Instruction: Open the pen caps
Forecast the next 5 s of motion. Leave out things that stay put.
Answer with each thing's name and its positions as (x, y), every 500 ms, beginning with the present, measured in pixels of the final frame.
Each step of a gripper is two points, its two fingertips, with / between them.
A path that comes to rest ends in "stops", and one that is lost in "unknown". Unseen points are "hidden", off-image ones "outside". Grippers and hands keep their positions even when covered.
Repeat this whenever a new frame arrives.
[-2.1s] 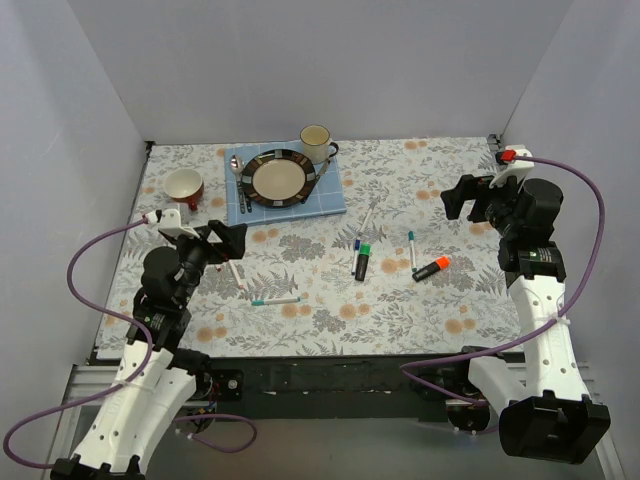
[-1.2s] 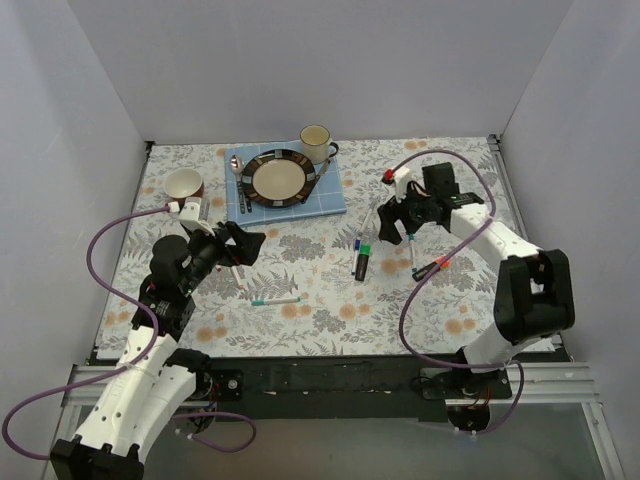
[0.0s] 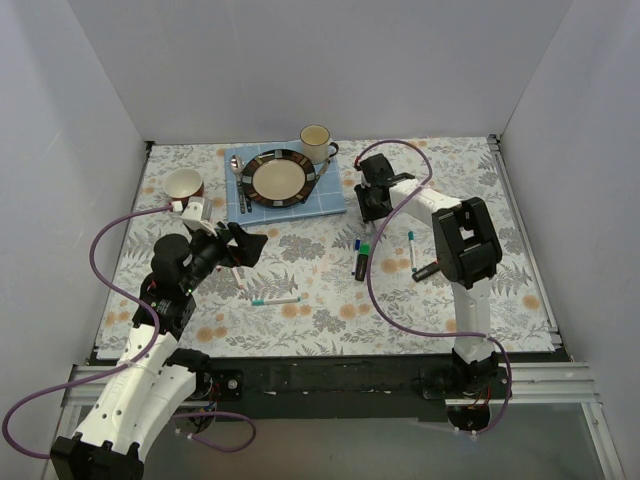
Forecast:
white pen with grey cap: (366, 220) (377, 220) (385, 228) (374, 228) (366, 230) (365, 231) (365, 231) (366, 232) (368, 227) (377, 219) (406, 207)
grey pen cap: hidden hidden (378, 215) (365, 214) (357, 216) (356, 217) (356, 216) (356, 216) hidden hidden hidden
robot's left gripper: (236, 231)/(266, 235) (254, 234)/(277, 235) (304, 249)/(318, 236) (339, 224)/(354, 211) (344, 215)/(360, 205) (351, 214)/(362, 208) (358, 211)/(361, 209) (365, 209)/(367, 208) (367, 201)/(370, 200) (310, 105)/(314, 103) (353, 153)/(356, 151)
robot's right gripper: (367, 221)/(373, 219) (380, 217)/(380, 217) (387, 225)/(387, 225) (371, 228)/(371, 228) (365, 229)/(365, 229) (364, 229)/(364, 229) (363, 230)/(364, 229) (361, 236)/(364, 231) (362, 228)/(363, 228) (363, 229)/(363, 228) (411, 196)/(412, 196)

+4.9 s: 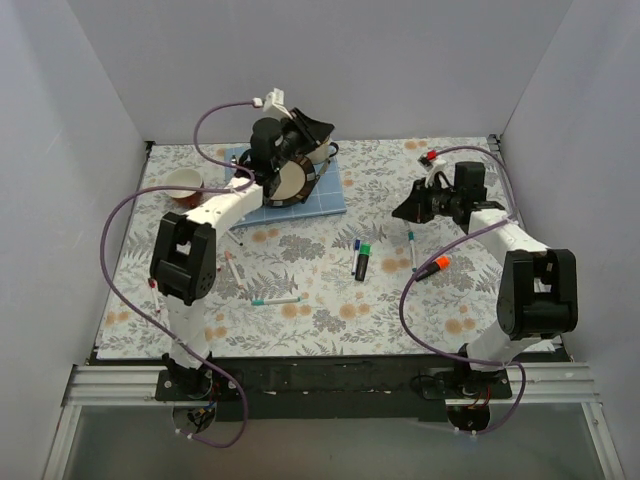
white pen with grey cap: (397, 215) (432, 185) (441, 192) stops
white pen with teal cap: (412, 251) (412, 251) (412, 251) (412, 251) (412, 251) (412, 251) (410, 251) (403, 249) (396, 248) (377, 255) (372, 262)
teal pen cap: (411, 236) (411, 236) (411, 236) (411, 236) (411, 236) hidden hidden hidden (387, 234) (364, 239) (360, 246)
robot's left gripper: (331, 129)/(334, 127) (369, 198)/(372, 197) (356, 189)/(363, 187) (348, 191)/(365, 188) (319, 156)/(352, 155) (259, 209)/(291, 215) (248, 230)/(281, 237) (248, 231)/(281, 238) (280, 242)/(304, 244) (336, 246)/(350, 239) (356, 244)/(365, 240)
robot's right gripper: (393, 213)/(394, 212) (429, 181)/(430, 181) (436, 194)/(443, 193) (439, 196)/(451, 194) (427, 198)/(441, 192) (404, 228)/(423, 212) (398, 243)/(416, 236) (411, 249)/(414, 248) (398, 246)/(398, 246) (374, 251)/(374, 251) (368, 257)/(368, 257)

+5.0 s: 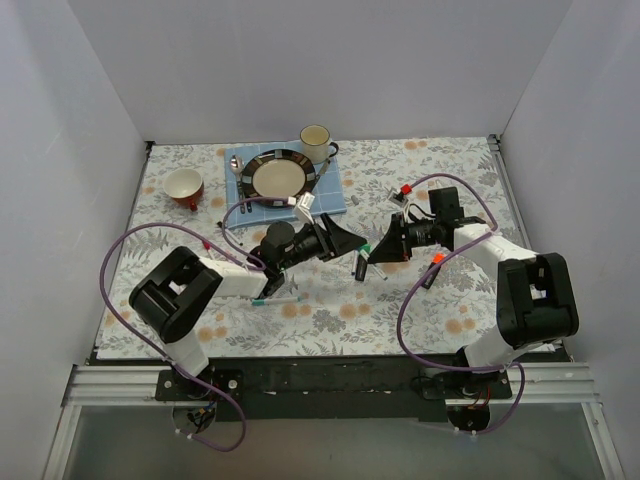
white pen with teal cap: (372, 262) (372, 263) (371, 263) (370, 264) (369, 265) (370, 264) (382, 262) (377, 240) (375, 261) stops
robot's left gripper: (357, 244)/(366, 240) (365, 245)/(371, 243) (364, 237)/(366, 237) (364, 238)/(368, 238) (369, 239)/(373, 239) (370, 241)/(372, 240) (378, 241)/(380, 241) (367, 212)/(370, 211) (290, 136)/(291, 135) (324, 194)/(334, 193) (362, 234)/(370, 236)
robot's right gripper: (367, 258)/(367, 257) (367, 258)/(367, 257) (366, 258)/(366, 258) (366, 259)/(366, 259) (367, 259)/(367, 258) (367, 259)/(368, 257) (368, 257)/(368, 257) (363, 235)/(363, 235) (363, 260)/(363, 260) stops

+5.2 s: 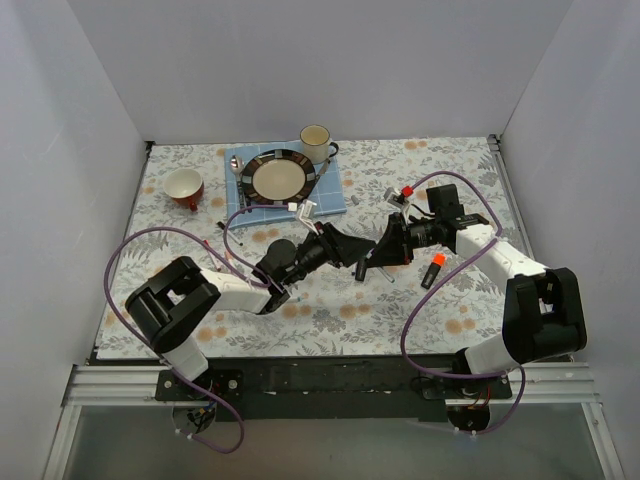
white pen with teal cap: (379, 265) (379, 264) (379, 262) (379, 252) (383, 244) (407, 236) (423, 231) (430, 231) (439, 205) (434, 196) (431, 196)
robot's left gripper: (366, 240)/(375, 241) (373, 241)/(378, 243) (374, 239)/(376, 240) (373, 230)/(376, 230) (283, 108)/(285, 107) (344, 186)/(346, 185) (361, 205)/(365, 203) (352, 206)/(364, 202) (313, 172)/(343, 173) (270, 216)/(302, 224) (261, 210)/(294, 219)
robot's right gripper: (364, 261)/(364, 261) (364, 260)/(364, 260) (365, 259)/(364, 258) (364, 264)/(364, 263) (365, 264)/(364, 263) (403, 234)/(404, 233) (411, 235)/(413, 234) (416, 236)/(418, 235) (434, 206)/(436, 205) (433, 202)/(436, 201) (433, 204)/(440, 201)

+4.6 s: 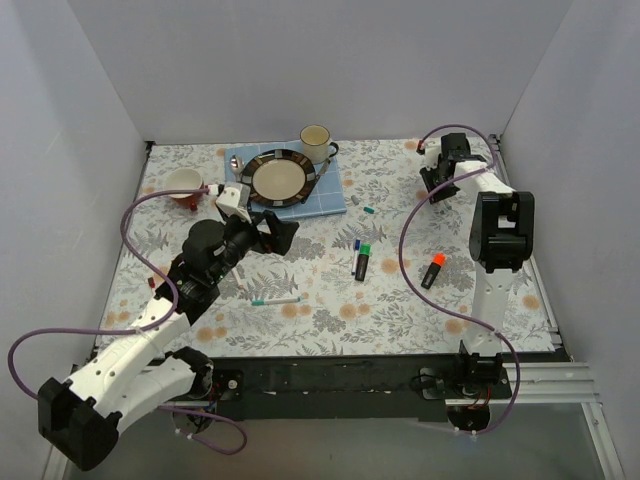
black and orange highlighter: (433, 271) (433, 271) (432, 272) (432, 272) (429, 272) (413, 268) (395, 263) (388, 264) stops
orange highlighter cap: (439, 259) hidden hidden hidden hidden (392, 254) (385, 252) hidden hidden (379, 259) (382, 257)
robot's left gripper: (266, 214)/(298, 222) (261, 210)/(294, 219) (265, 212)/(296, 223) (267, 213)/(299, 225) (273, 217)/(303, 230) (304, 254)/(321, 254) (354, 261)/(367, 252) (376, 258)/(392, 251) (378, 251)/(386, 249) stops
robot's right gripper: (432, 202)/(437, 200) (431, 209)/(440, 205) (419, 263)/(435, 260) (422, 274)/(441, 275) (424, 277)/(436, 275) (415, 278)/(422, 274) (390, 268)/(395, 262) (385, 270)/(389, 264) (384, 273)/(388, 267) (384, 275)/(387, 269) (388, 269)/(392, 264)

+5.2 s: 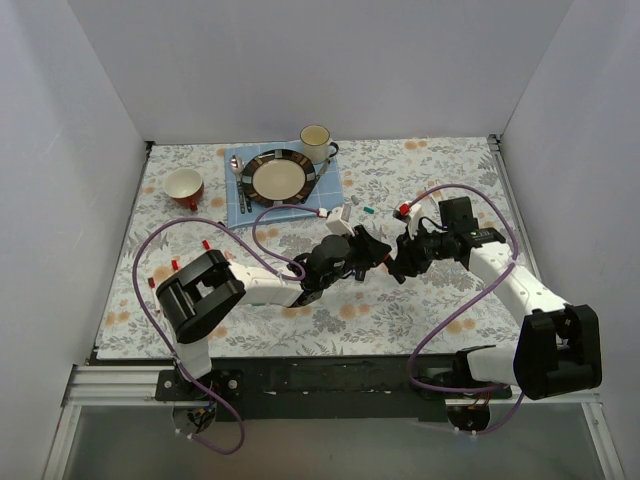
black and orange highlighter: (392, 266) (391, 266) (395, 268) (397, 269) (397, 270) (397, 257) (393, 273) (423, 221) (427, 209) (430, 198) (431, 202)
orange highlighter cap: (384, 256) (384, 256) (389, 257) (391, 256) (391, 255) (395, 241) (349, 137) (356, 191) (355, 210) stops
robot's left gripper: (382, 248)/(390, 247) (386, 249)/(391, 249) (390, 249)/(393, 249) (394, 250)/(396, 251) (397, 252)/(398, 254) (400, 234)/(401, 237) (353, 132)/(356, 134) (360, 190)/(363, 189) (357, 209)/(361, 208) (351, 211)/(365, 207) (334, 172)/(362, 169)
robot's right gripper: (389, 269)/(392, 264) (388, 270)/(392, 264) (385, 273)/(392, 262) (388, 280)/(389, 270) (387, 277)/(387, 274) (387, 264)/(387, 262) (384, 279)/(384, 278) (418, 224)/(420, 222) (423, 210)/(425, 209) (428, 204)/(430, 203) (432, 203)/(439, 201)

